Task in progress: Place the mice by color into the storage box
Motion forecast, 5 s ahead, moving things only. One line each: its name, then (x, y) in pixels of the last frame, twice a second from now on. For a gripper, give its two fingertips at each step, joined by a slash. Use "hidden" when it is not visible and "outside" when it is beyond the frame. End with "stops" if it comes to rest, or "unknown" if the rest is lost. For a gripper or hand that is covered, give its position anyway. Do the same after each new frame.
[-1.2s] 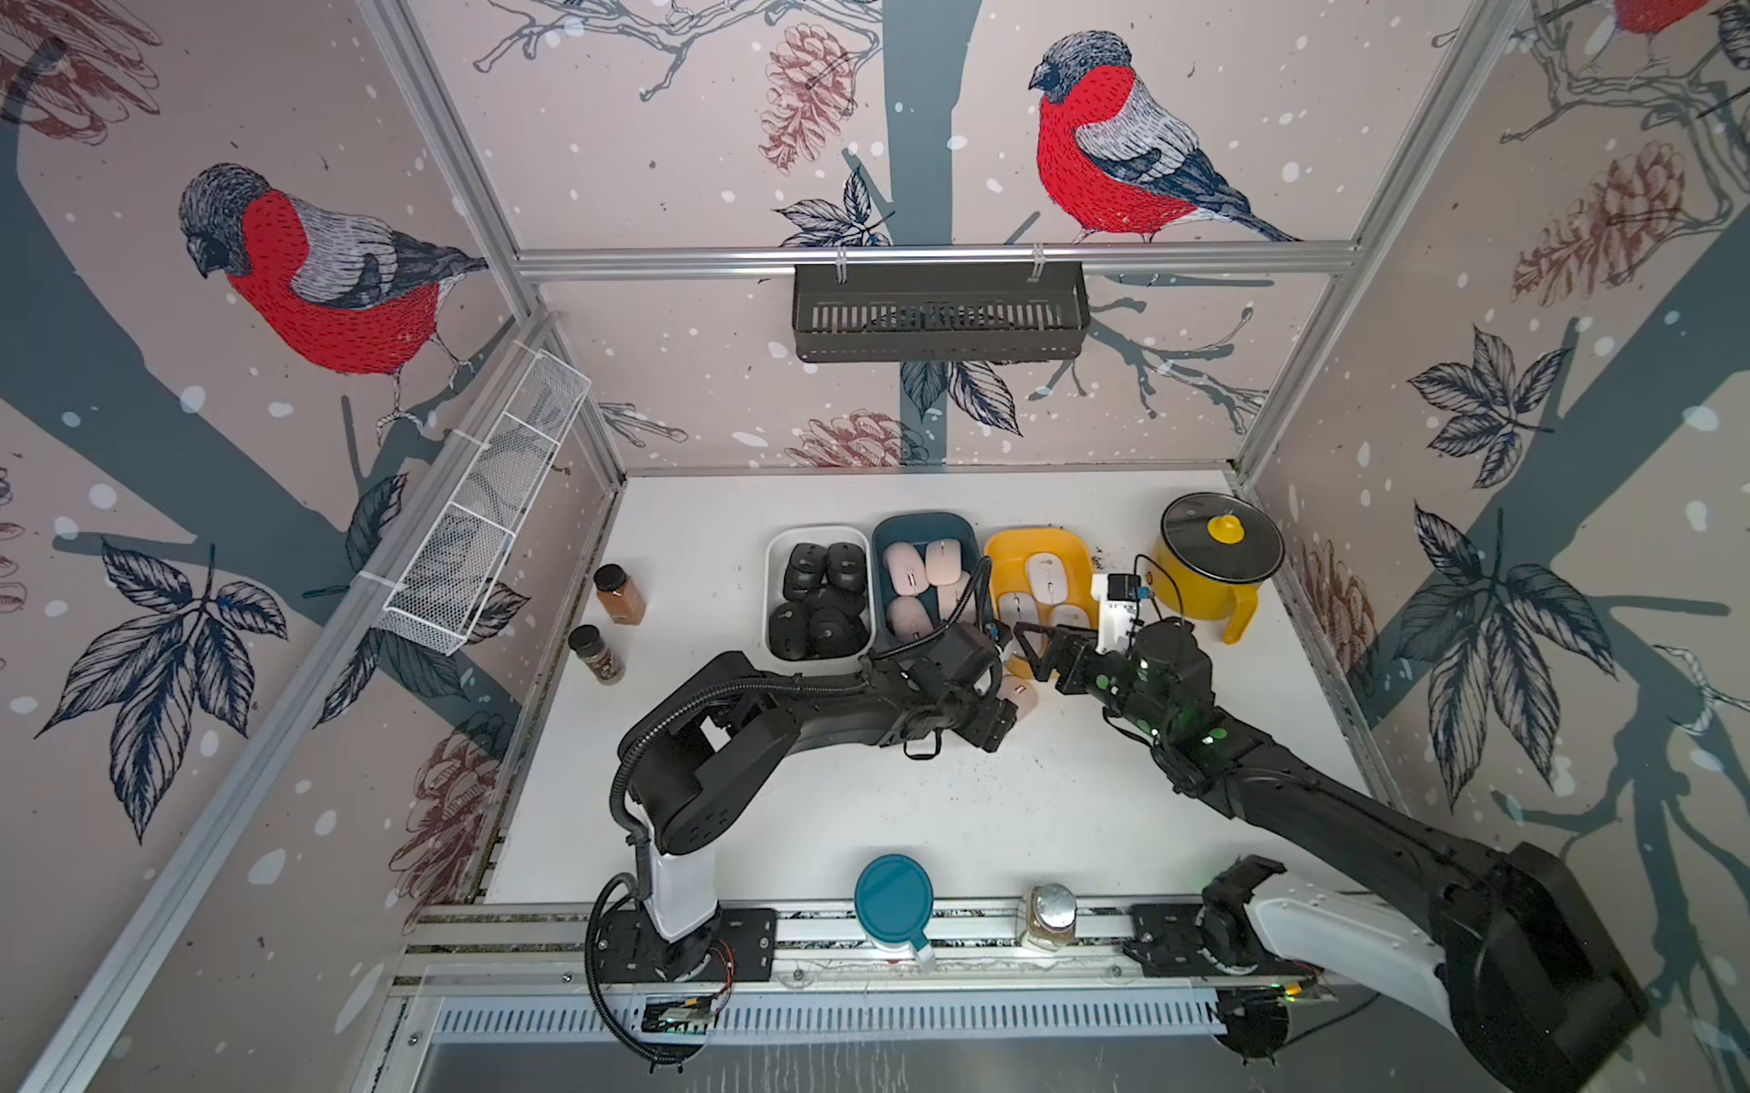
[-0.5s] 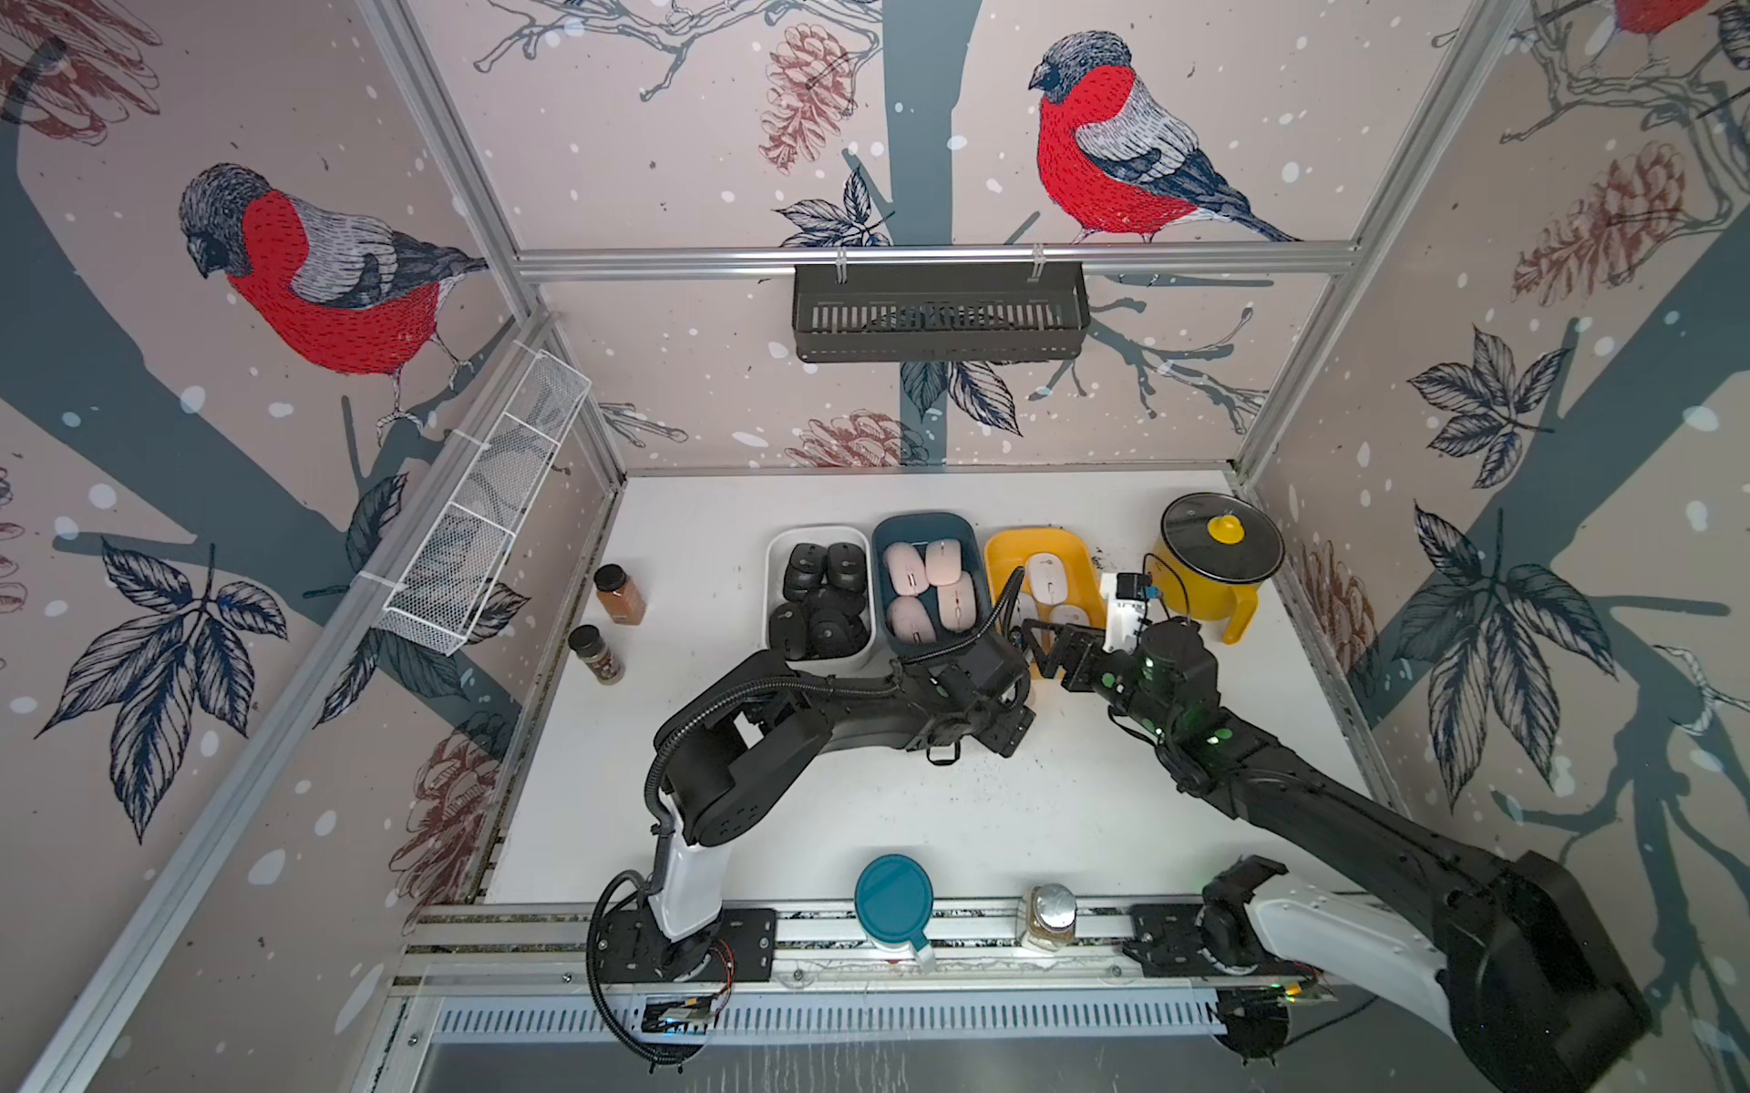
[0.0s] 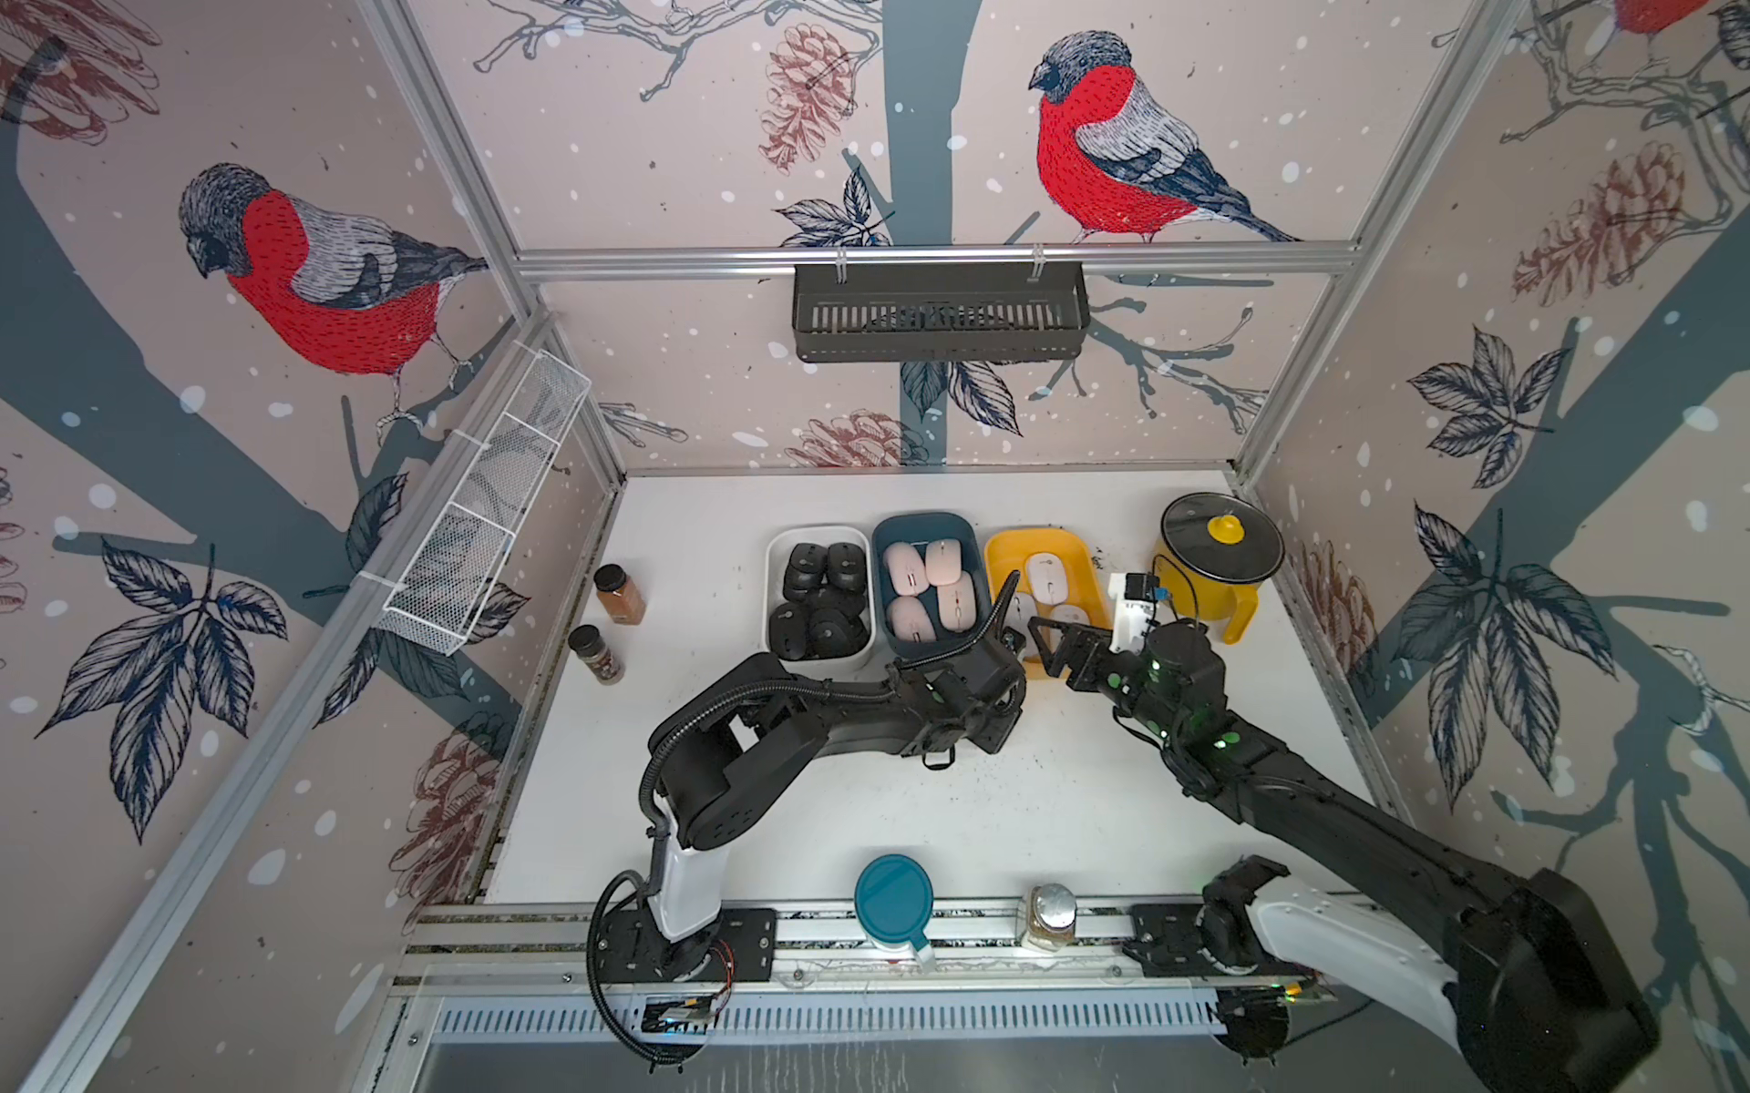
robot's left gripper: (981, 695)/(1013, 717) (975, 693)/(1009, 713) (961, 659)/(997, 676) (942, 582)/(980, 592) (921, 570)/(956, 576) (921, 588)/(955, 595) (920, 592)/(960, 600) (921, 554)/(969, 562) (833, 553)/(897, 556) (706, 593)/(773, 573) (666, 623)/(733, 603)
robot's right gripper: (1033, 620)/(1069, 627) (1045, 624)/(1081, 634) (1040, 622)/(1077, 633) (1040, 619)/(1076, 630) (1040, 625)/(1077, 636) (1042, 627)/(1079, 639) (1041, 628)/(1078, 642) (1051, 622)/(1091, 636) (1111, 601)/(1166, 618) (1186, 585)/(1241, 615) (1201, 609)/(1263, 639)

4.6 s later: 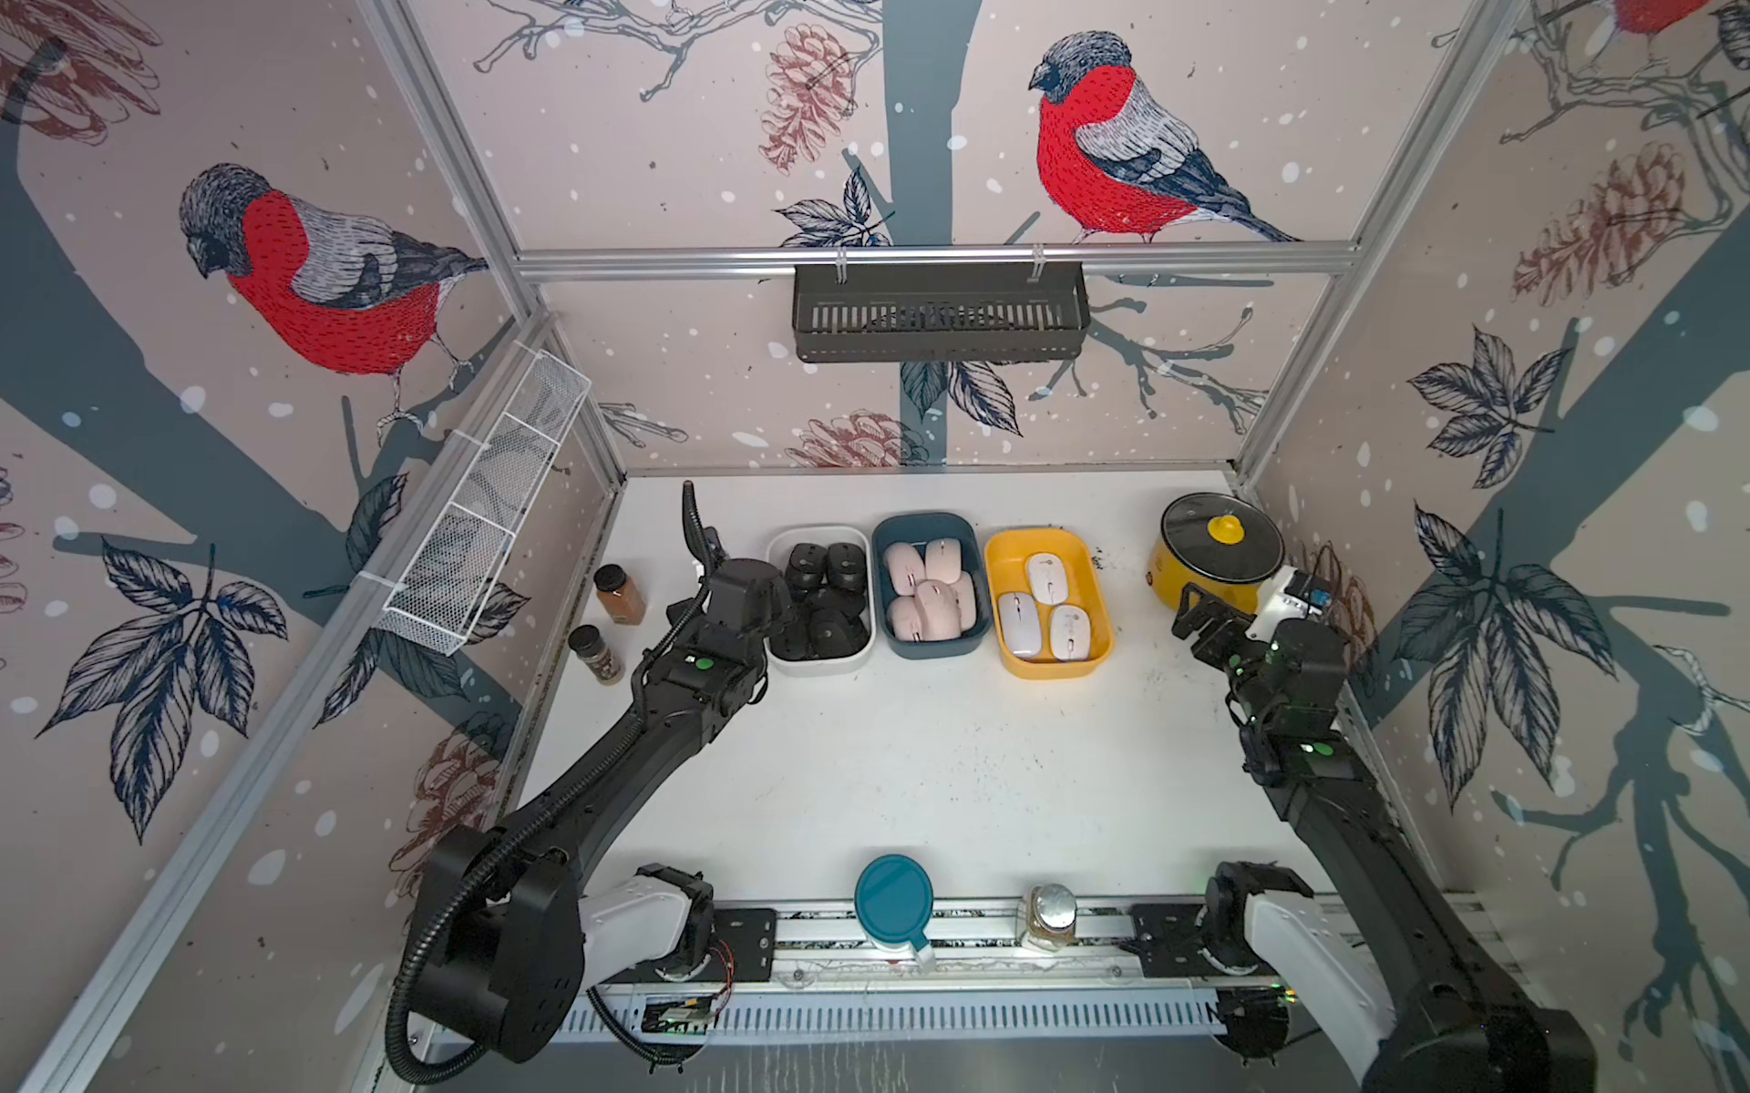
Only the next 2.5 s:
robot's left gripper: (698, 598)/(765, 576) (659, 626)/(727, 605) (654, 634)/(721, 617) (662, 630)/(727, 616) stops
robot's right gripper: (1191, 586)/(1247, 617) (1199, 611)/(1262, 641) (1182, 617)/(1251, 640) (1163, 614)/(1234, 629) stops

